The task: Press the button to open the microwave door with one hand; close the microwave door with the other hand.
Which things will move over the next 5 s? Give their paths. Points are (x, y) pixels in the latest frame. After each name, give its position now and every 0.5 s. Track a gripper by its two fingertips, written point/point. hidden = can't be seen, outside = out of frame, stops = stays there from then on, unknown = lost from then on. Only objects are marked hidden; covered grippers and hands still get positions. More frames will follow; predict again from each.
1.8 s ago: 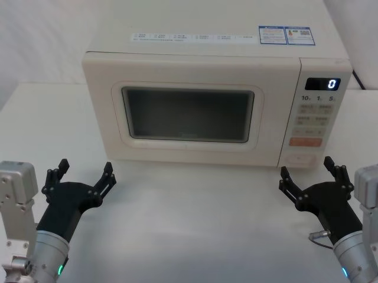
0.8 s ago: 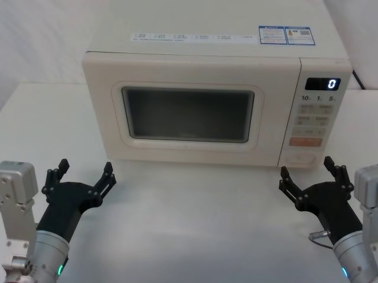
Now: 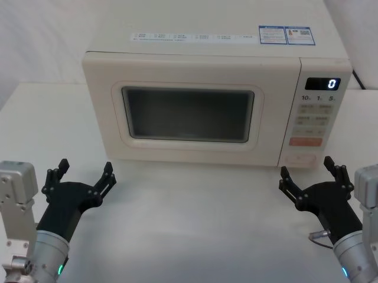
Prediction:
right gripper: (284, 168)/(328, 158) (284, 167)/(328, 157) (284, 167)/(328, 157) (289, 165)/(321, 158) (300, 163)/(312, 160) (304, 163)/(310, 162) (305, 164)/(310, 163) (306, 167)/(311, 166) (305, 172)/(310, 171) (300, 171)/(305, 171) (298, 166)/(302, 165)

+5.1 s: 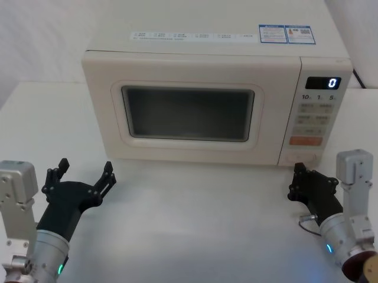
cream microwave door: (192, 108) (192, 108) (192, 108) (192, 108) (193, 110) (181, 123) (150, 145) (119, 167) stops
right gripper: (297, 165)/(302, 164) (298, 158)/(302, 158) (299, 155)/(304, 155) (300, 154)/(305, 154) (300, 154)/(306, 154) (301, 157)/(306, 157) (300, 160)/(305, 160) (300, 164)/(305, 164) (311, 165)/(316, 165) (312, 167)/(326, 165) (313, 169)/(335, 165)

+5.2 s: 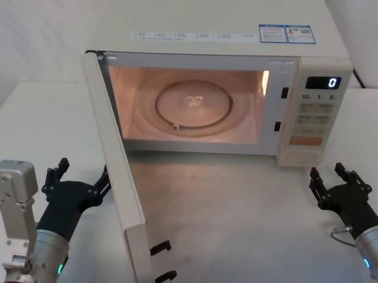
right gripper: (314, 169)/(339, 165) (311, 170)/(342, 165) (309, 171)/(344, 165) stops

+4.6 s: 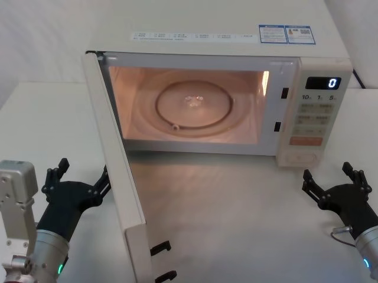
cream microwave door: (119, 167) (119, 167) (119, 167) (119, 167) (119, 167) (119, 167) (119, 167) (122, 168) (128, 169) (145, 164) (171, 153)
left gripper: (64, 160)/(109, 163) (70, 159)/(104, 162) (79, 160)/(93, 162) (83, 163)/(88, 163) (83, 163)/(88, 163) (70, 152)/(75, 153) (53, 145)/(58, 146) (54, 137)/(60, 140) (84, 128)/(90, 131) (114, 120)/(119, 123) (142, 113)/(148, 115)

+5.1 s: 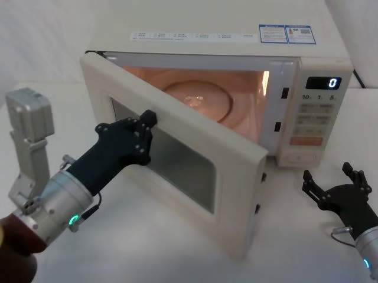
cream microwave door: (176, 151) (187, 134) (193, 122) (193, 118) (193, 113) (192, 111) stops
left gripper: (148, 111)/(154, 114) (164, 98)/(170, 101) (176, 89)/(181, 92) (180, 87)/(185, 89) (184, 85)/(189, 87) (184, 83)/(190, 85) (184, 81)/(189, 82) (183, 78)/(188, 80) (181, 76)/(186, 78) (164, 87)/(170, 89) (134, 91)/(149, 100)

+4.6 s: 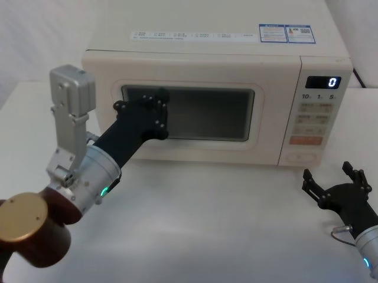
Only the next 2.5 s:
left gripper: (161, 89)/(167, 91) (127, 92)/(145, 102) (99, 115)/(132, 124) (81, 139)/(122, 148) (78, 154)/(118, 162) (79, 152)/(119, 160)

